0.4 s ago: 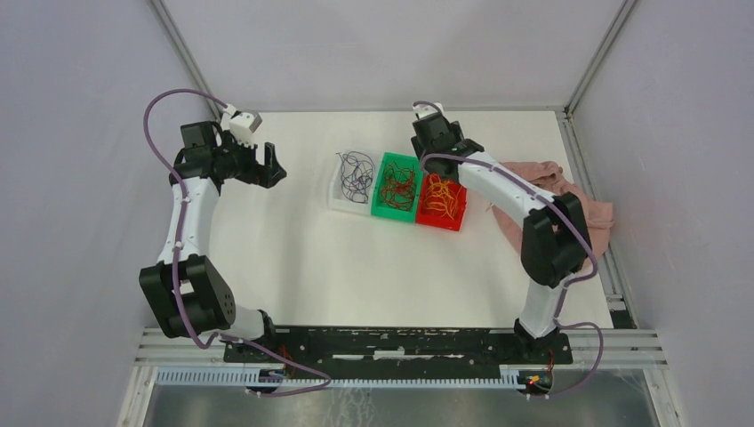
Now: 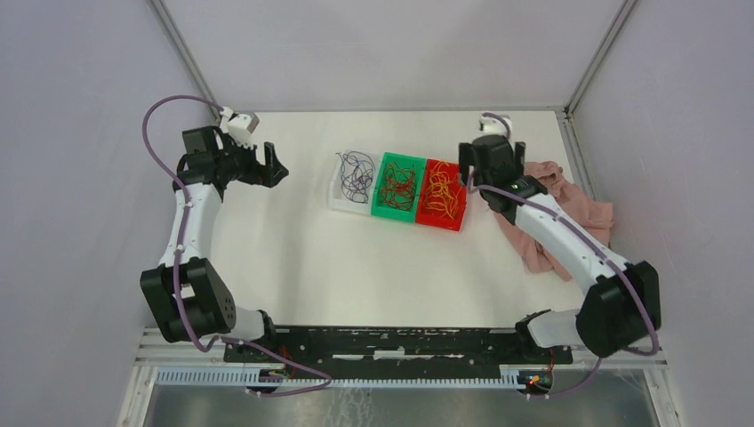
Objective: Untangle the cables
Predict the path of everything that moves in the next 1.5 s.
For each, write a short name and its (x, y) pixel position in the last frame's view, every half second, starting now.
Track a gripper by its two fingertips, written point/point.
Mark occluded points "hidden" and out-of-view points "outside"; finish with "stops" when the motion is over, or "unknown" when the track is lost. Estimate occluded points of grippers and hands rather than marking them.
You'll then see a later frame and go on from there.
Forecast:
robot's left gripper: (261, 165)/(287, 172) (275, 206)/(300, 208) (279, 210)/(306, 215) (274, 200)/(303, 203)
robot's right gripper: (471, 169)/(506, 169) (533, 206)/(565, 220) (518, 205)/(550, 216) (503, 201)/(535, 207)

